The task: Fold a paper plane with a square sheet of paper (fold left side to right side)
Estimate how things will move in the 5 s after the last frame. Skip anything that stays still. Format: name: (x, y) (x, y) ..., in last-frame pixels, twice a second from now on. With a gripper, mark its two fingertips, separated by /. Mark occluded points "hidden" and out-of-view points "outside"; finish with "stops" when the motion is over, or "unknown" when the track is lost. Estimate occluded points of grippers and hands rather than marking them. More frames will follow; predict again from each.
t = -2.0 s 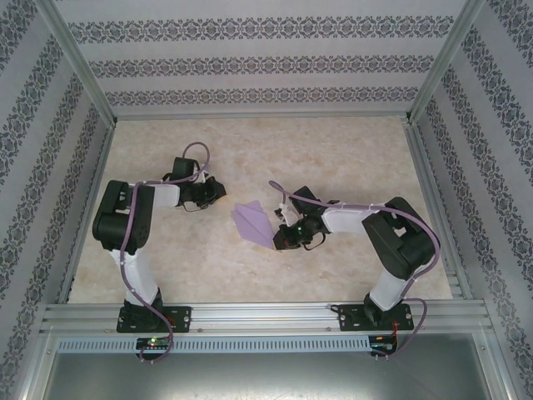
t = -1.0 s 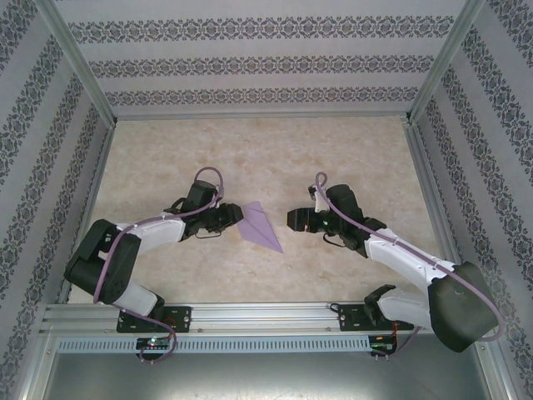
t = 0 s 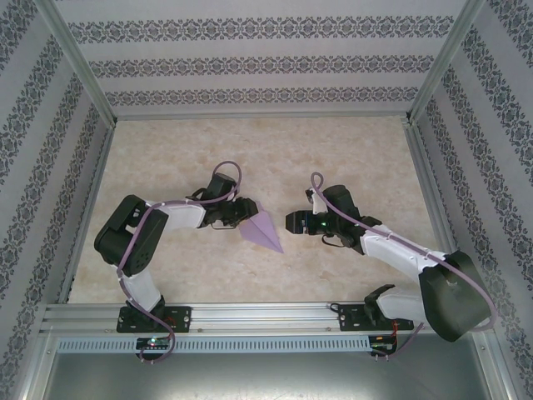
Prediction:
purple folded paper: (257, 223) (258, 221) (266, 187) (269, 177) (271, 178) (272, 180) (275, 182) (281, 189) (286, 202) (287, 216) (288, 220)
robot's left gripper: (249, 217)/(257, 213) (259, 205)/(260, 205) (262, 170)/(263, 170) (266, 161)/(266, 161) (267, 162)/(267, 162) (266, 163)/(267, 163) (241, 175)/(256, 171) (178, 188)/(200, 183) (152, 201)/(176, 192) (154, 203)/(179, 194) (174, 206)/(198, 198)
robot's right gripper: (286, 222)/(300, 221) (284, 218)/(299, 219) (297, 199)/(306, 206) (282, 200)/(286, 205) (276, 193)/(278, 197) (280, 197)/(281, 199) (285, 199)/(286, 199) (298, 203)/(298, 203) (303, 207)/(303, 207) (293, 228)/(294, 222) (276, 246)/(288, 227)

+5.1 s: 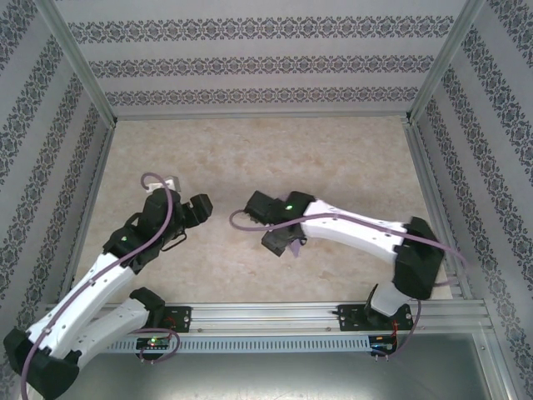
purple folded paper: (288, 220) (288, 220) (288, 220) (280, 221) (274, 223) stops
robot's left gripper: (184, 208)/(207, 201) (237, 216)/(253, 210) (273, 210)/(285, 205) (280, 210)/(281, 209) (266, 212)/(266, 212) (265, 213)/(265, 213) (264, 213)/(264, 213) (264, 217)/(264, 217) (244, 215)/(257, 218) (260, 240)/(276, 252) (265, 238)/(282, 251)
robot's right gripper: (277, 243)/(291, 225) (301, 211)/(329, 203) (324, 204)/(347, 207) (317, 209)/(338, 213) (295, 208)/(305, 211) (278, 204)/(284, 206) (279, 211)/(283, 212) (284, 218)/(285, 219) (288, 218)/(288, 218) stops

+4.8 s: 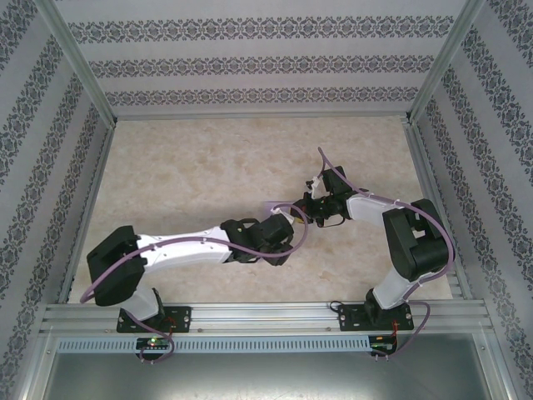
robot's left gripper: (267, 237)/(284, 250) (265, 238)/(280, 250) (267, 241)/(272, 246) (270, 245)/(272, 247) (275, 240)/(276, 241) (278, 248)/(279, 248) (282, 243)/(283, 243) (283, 241)/(283, 241) (284, 240)/(285, 240) stops
robot's right gripper: (288, 216)/(288, 216) (288, 217)/(288, 217) (288, 218)/(288, 218) (298, 201)/(304, 205) (318, 202)/(330, 207) (314, 223)/(325, 228) (296, 229)/(307, 234) (290, 224)/(299, 228) (288, 222)/(296, 226) stops

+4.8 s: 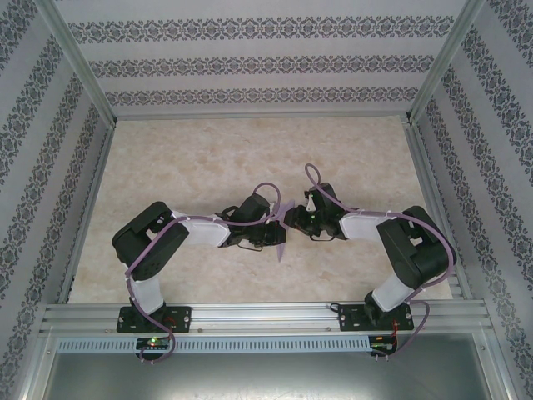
robot's left gripper: (284, 239)/(286, 239) (279, 238)/(289, 236) (267, 224)/(277, 220) (273, 229)/(279, 226) (276, 228)/(281, 226) (280, 224)/(280, 224) stops
robot's right gripper: (285, 221)/(292, 225) (285, 221)/(292, 225) (285, 221)/(292, 225) (285, 221)/(292, 225) (285, 221)/(292, 225) (284, 220)/(294, 225) (285, 211)/(296, 219) (285, 214)/(296, 221) (281, 209)/(292, 218) (279, 210)/(290, 219) (276, 210)/(287, 218)

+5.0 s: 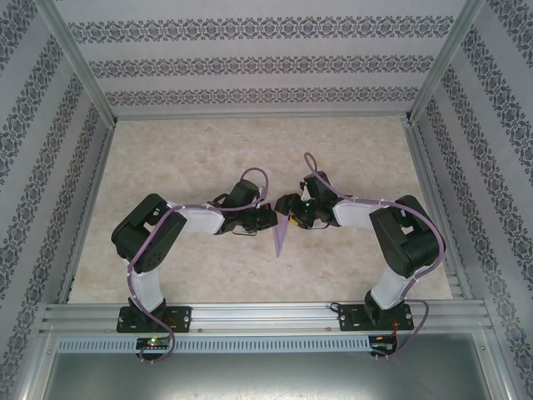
robot's left gripper: (277, 222)/(277, 222) (273, 223)/(273, 222) (272, 222)/(273, 222) (268, 221)/(269, 221) (270, 222)/(271, 221) (270, 223)/(270, 223) (270, 223)/(270, 223) (271, 223)/(271, 222) (271, 223)/(271, 222) (269, 222)/(272, 222) (266, 217)/(271, 216)

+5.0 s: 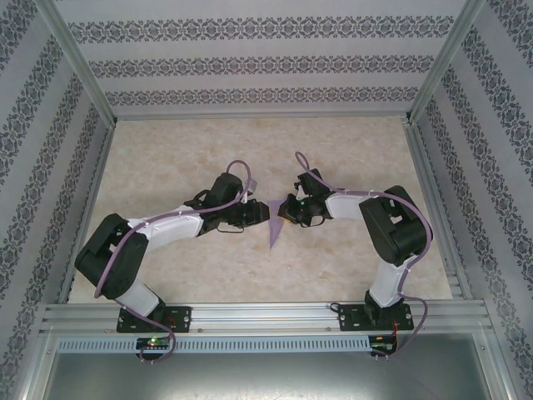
robot's left gripper: (266, 217)/(271, 216) (278, 236)/(282, 234) (279, 241)/(283, 239) (279, 246)/(283, 244) (278, 247)/(279, 247) stops
robot's right gripper: (280, 216)/(281, 217) (280, 216)/(281, 217) (280, 216)/(281, 217) (280, 216)/(281, 217) (281, 217)/(282, 217) (276, 221)/(276, 221) (274, 224)/(274, 224) (276, 217)/(276, 217) (280, 202)/(280, 202) (282, 195)/(282, 195) (289, 189)/(289, 189)

